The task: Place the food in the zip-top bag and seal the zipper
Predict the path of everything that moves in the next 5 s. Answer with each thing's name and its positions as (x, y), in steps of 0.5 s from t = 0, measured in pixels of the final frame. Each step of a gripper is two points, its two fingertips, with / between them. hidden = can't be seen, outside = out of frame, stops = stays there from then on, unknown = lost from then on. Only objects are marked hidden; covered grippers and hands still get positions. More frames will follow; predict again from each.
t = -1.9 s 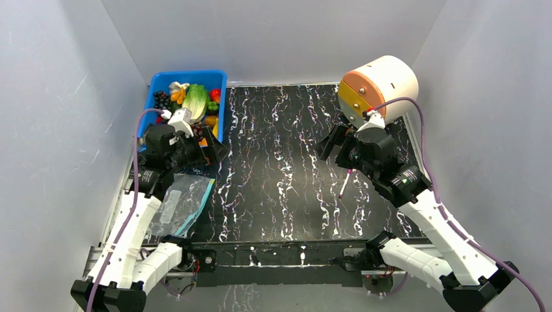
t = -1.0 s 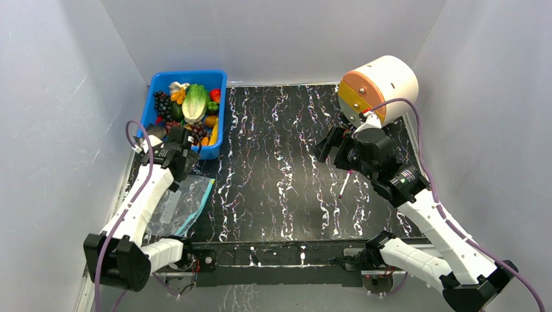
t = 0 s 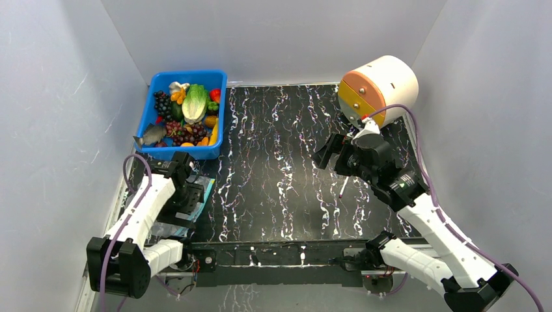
clear zip-top bag with blue zipper: (179, 205) (171, 200) (165, 196) (164, 195) (167, 195) (167, 195) (165, 191) (163, 185) (168, 183) (173, 182) (193, 178)
robot's left gripper: (193, 227)/(201, 205) (190, 225)/(193, 204) (187, 214)/(187, 207) (181, 210)/(181, 210) (163, 187)/(163, 187) (165, 208)/(167, 186) (180, 218)/(180, 196) (171, 216)/(170, 202) (167, 210)/(167, 210) (152, 192)/(152, 192) (174, 159)/(174, 159)

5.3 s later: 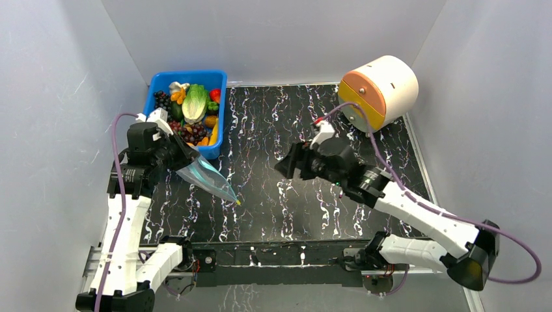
clear zip-top bag with blue zipper: (204, 176) (215, 179) (219, 183) (222, 184) (223, 184) (248, 180) (272, 171) (278, 168) (278, 170) stops
robot's left gripper: (199, 153)/(199, 153) (210, 157)/(210, 157) (216, 161)/(216, 161) (219, 163)/(219, 163) (221, 162)/(221, 161) (226, 154)/(234, 148) (234, 161)/(240, 155) (248, 169)/(257, 164) (245, 166)/(245, 166) (240, 160)/(251, 157) (214, 134)/(236, 133)
robot's right gripper: (277, 166)/(293, 164) (244, 168)/(249, 166) (227, 181)/(233, 178) (224, 186)/(232, 182) (232, 185)/(232, 185) (247, 177)/(247, 177) (273, 163)/(273, 163) (269, 165)/(269, 165) (276, 161)/(276, 161) (284, 169)/(284, 169) (281, 170)/(281, 170)

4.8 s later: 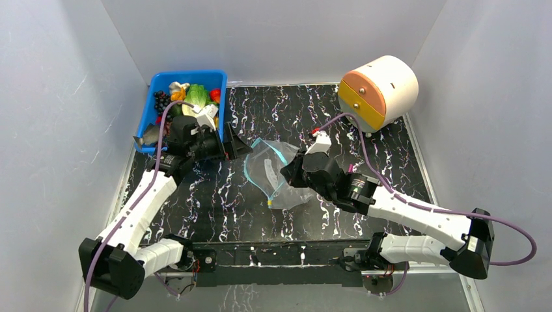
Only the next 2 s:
robot's left gripper: (235, 153)/(252, 150) (209, 131)/(229, 130) (177, 122)/(201, 119) (178, 108)/(201, 106) (183, 109)/(204, 108)

